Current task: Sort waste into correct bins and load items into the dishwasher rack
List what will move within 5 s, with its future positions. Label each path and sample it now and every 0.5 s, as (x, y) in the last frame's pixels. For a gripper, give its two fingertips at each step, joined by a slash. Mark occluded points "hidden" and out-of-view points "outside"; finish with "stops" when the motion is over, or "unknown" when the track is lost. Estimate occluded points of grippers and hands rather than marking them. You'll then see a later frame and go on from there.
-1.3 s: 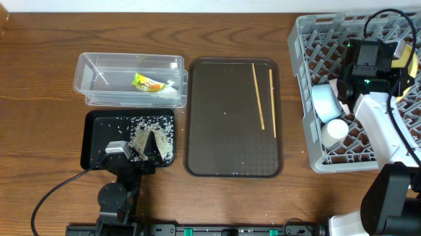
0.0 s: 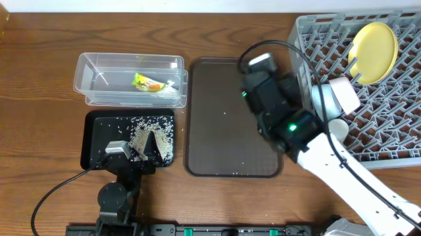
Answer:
wooden chopstick: hidden hidden (258, 98) (298, 69) (354, 51) (369, 64) (361, 83) (359, 90) stops
wooden chopstick: hidden hidden (272, 104) (272, 104) (272, 104) (272, 104) (272, 104) (272, 104) (271, 103) (289, 90) (368, 54)
robot's right gripper: (259, 86)/(283, 77) (253, 105)/(269, 104) (259, 112)/(259, 112) (289, 84)/(289, 84) (362, 78)/(362, 78) (371, 90)/(381, 89) (308, 84)/(320, 83) (270, 97)/(278, 97) (271, 107)/(272, 107) (291, 84)/(291, 84) (371, 70)/(371, 70)

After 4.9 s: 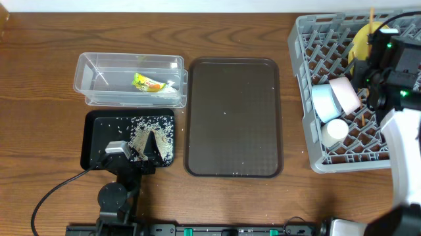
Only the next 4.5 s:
wooden chopstick: (370, 49) (363, 78) (360, 89) stops
robot's right gripper: (371, 63)/(371, 63) (367, 75)/(382, 75) (311, 83)/(337, 77) (273, 138)/(303, 116) (289, 140)/(325, 119) (285, 167)/(318, 146) (278, 157)/(309, 139) (277, 151)/(309, 132) stops

